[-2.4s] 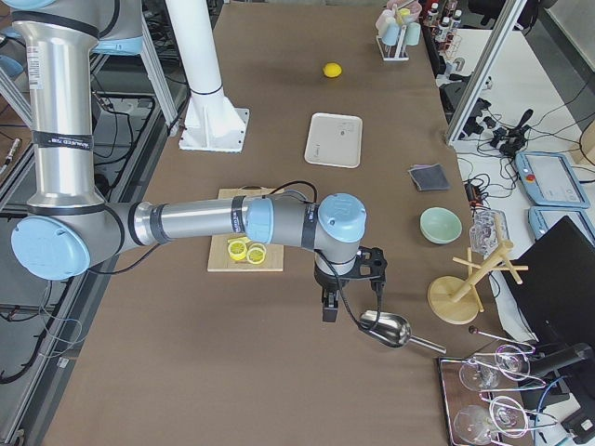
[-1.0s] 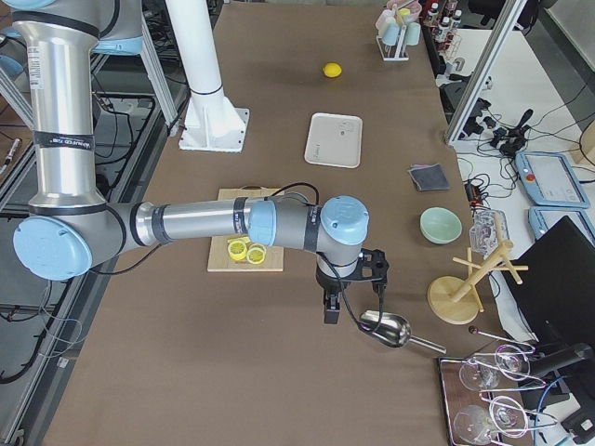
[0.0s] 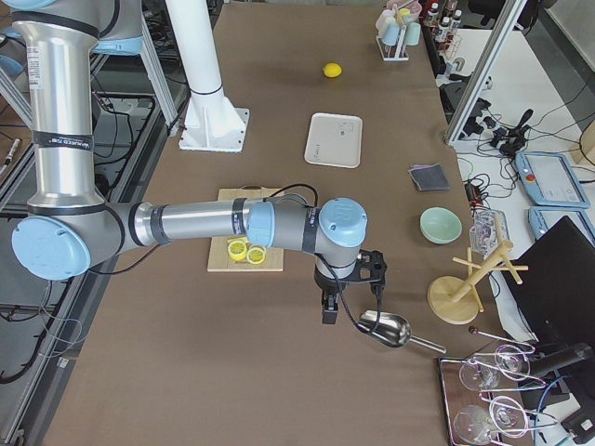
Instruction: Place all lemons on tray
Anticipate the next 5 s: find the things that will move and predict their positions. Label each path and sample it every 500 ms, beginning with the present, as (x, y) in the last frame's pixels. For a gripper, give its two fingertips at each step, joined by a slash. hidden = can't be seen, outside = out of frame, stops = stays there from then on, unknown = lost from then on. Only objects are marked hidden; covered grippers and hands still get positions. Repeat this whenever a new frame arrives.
robot's left gripper: outside outside outside outside outside outside/(350, 5) (355, 7)/(352, 13) (355, 17)/(354, 22) (355, 21)/(354, 27) stops
robot's right gripper: (328, 283)/(327, 317) (327, 284)/(327, 318) (327, 284)/(327, 318) (334, 275)/(335, 308) (346, 259)/(356, 289) (347, 249)/(359, 277) (349, 228)/(357, 256) (346, 217)/(354, 243) (347, 201)/(348, 224) (342, 198)/(342, 218) (337, 202)/(336, 221)

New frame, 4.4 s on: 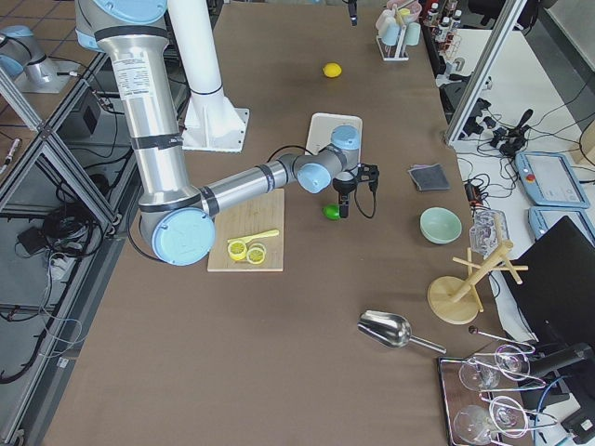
green lemon: (333, 212) (333, 212) (333, 212) (334, 208) (335, 202) (338, 194) (345, 178) (348, 161) (347, 153) stops
robot's left gripper: (355, 22)/(354, 27) (355, 22)/(354, 27) (355, 22)/(354, 28) (352, 29)/(350, 35) (350, 32)/(349, 37) (347, 40)/(345, 46) (342, 53)/(340, 60) (338, 59)/(337, 67) (336, 62)/(335, 71) (334, 67)/(332, 76) (333, 70)/(332, 77)
robot's right gripper: (344, 196)/(344, 217) (338, 202)/(338, 221) (334, 202)/(334, 221) (333, 202)/(332, 220) (332, 206)/(332, 218) (337, 190)/(337, 202) (346, 172)/(345, 185) (349, 154)/(349, 167) (346, 148)/(346, 161) stops

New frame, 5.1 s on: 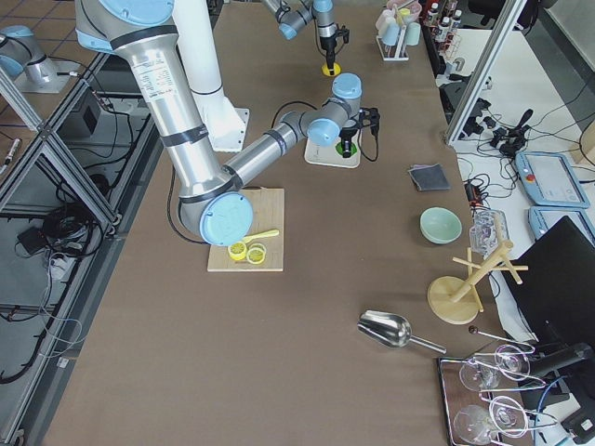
yellow lemon: (331, 69) (337, 85) (341, 97) hidden hidden hidden (332, 123) stops
green lemon: (346, 149) (341, 145) (336, 143) (334, 144) (333, 150) hidden hidden hidden hidden hidden (333, 150)
robot's left gripper: (333, 70)/(332, 77) (339, 79)/(340, 85) (339, 105)/(340, 110) (333, 117)/(334, 123) (333, 112)/(335, 121) (350, 91)/(350, 99) (365, 51)/(361, 61) (364, 22)/(360, 31) outside/(351, 0) outside outside
robot's right gripper: (345, 144)/(346, 156) (341, 139)/(342, 152) (335, 139)/(336, 150) (331, 139)/(333, 150) (333, 136)/(335, 153) (351, 132)/(353, 150) (367, 158)/(373, 180) (360, 204)/(365, 228) (338, 265)/(345, 294) (319, 292)/(324, 325) (317, 294)/(321, 328)

